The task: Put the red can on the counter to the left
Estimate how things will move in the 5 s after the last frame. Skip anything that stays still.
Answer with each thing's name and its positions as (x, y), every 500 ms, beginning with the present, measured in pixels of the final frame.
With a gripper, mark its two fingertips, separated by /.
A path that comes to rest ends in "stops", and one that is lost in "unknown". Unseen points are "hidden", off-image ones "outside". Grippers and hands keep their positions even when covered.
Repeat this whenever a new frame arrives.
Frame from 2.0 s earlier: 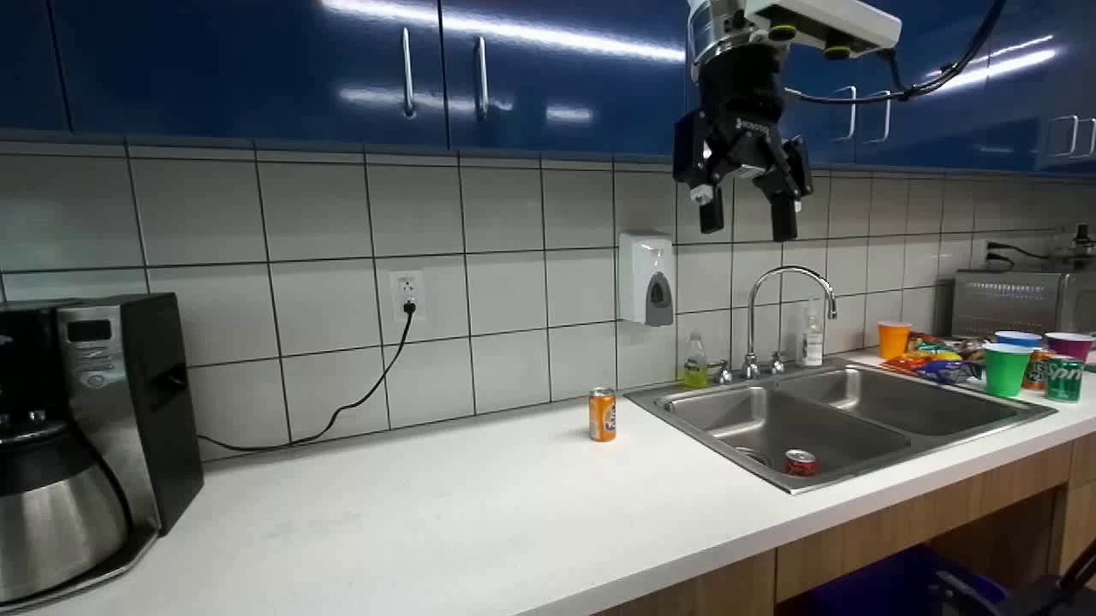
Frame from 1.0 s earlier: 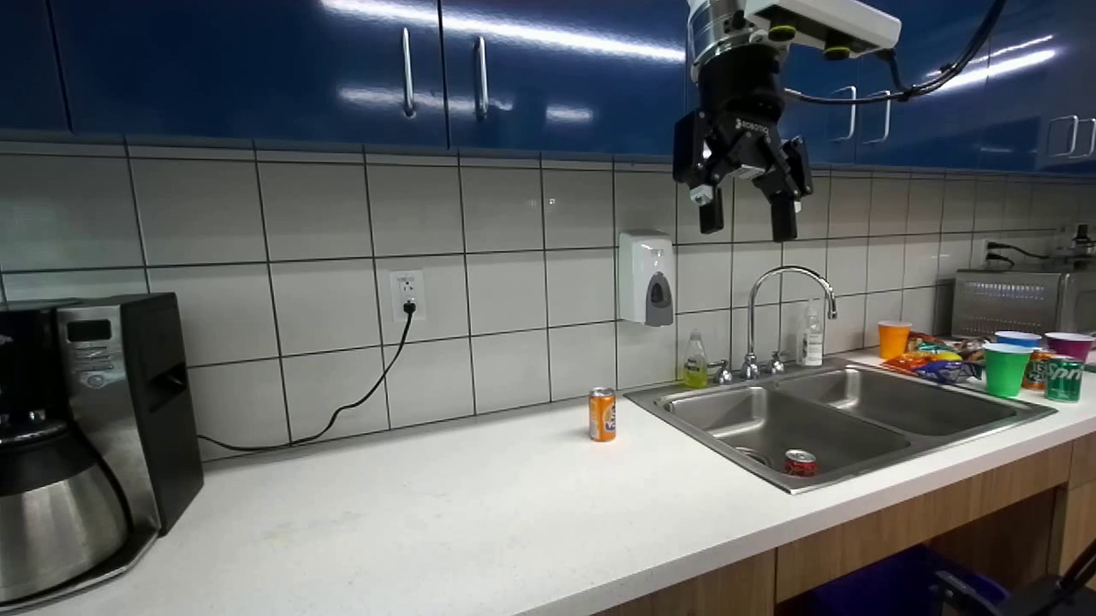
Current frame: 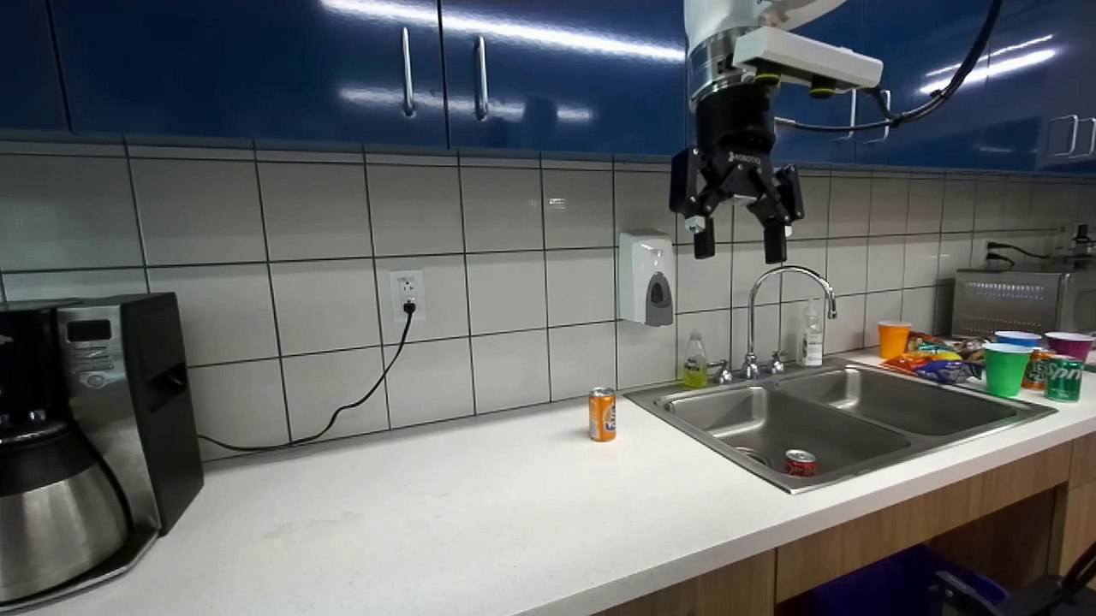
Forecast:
gripper: (772, 263)/(710, 258) (778, 288)/(719, 286) (791, 307)/(734, 306) (814, 335)/(758, 336) (816, 364)/(761, 365) (829, 385)/(775, 385) (830, 384)/(779, 386) (832, 391)/(783, 394) (841, 409)/(792, 412) (848, 427)/(799, 430) (847, 442)/(799, 446)

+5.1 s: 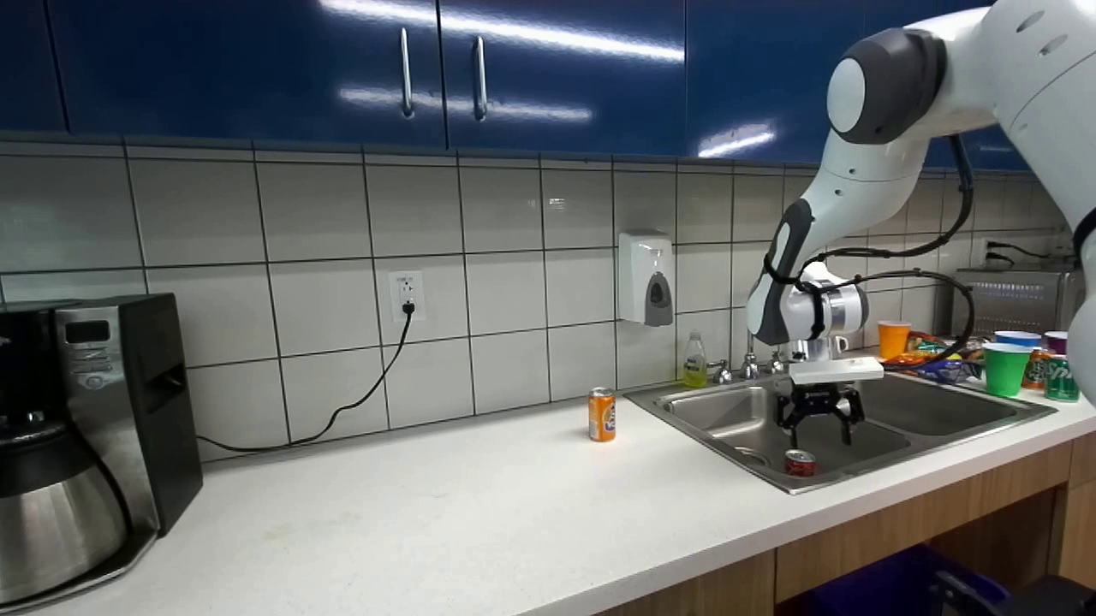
red soda can: (800, 476) (800, 476) (800, 476) (800, 476) (800, 476) (800, 476) (800, 476) (786, 462) (776, 439) (774, 415) (771, 402)
gripper: (845, 442)/(798, 447) (839, 443)/(793, 448) (836, 450)/(791, 455) (834, 457)/(790, 462) (833, 466)/(789, 472) (827, 469)/(788, 474) (816, 470)/(787, 474) (803, 461)/(775, 464) (787, 429)/(758, 433) (793, 406)/(763, 409) (794, 390)/(763, 393)

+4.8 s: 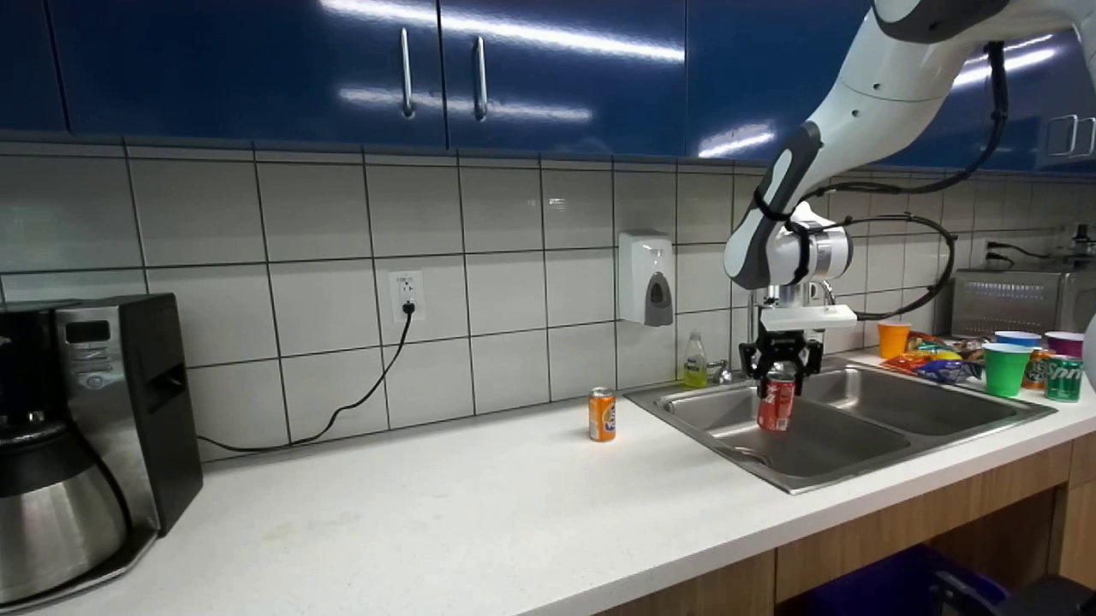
red soda can: (776, 402) (763, 402) (737, 416) (724, 430) (723, 441) (724, 450) (726, 458) stops
gripper: (795, 394)/(764, 397) (784, 392)/(753, 396) (754, 408)/(723, 413) (741, 420)/(710, 426) (743, 432)/(713, 438) (746, 441)/(716, 448) (745, 446)/(715, 453) (743, 448)/(714, 456) (748, 440)/(705, 452) (738, 414)/(696, 425) (752, 396)/(707, 407)

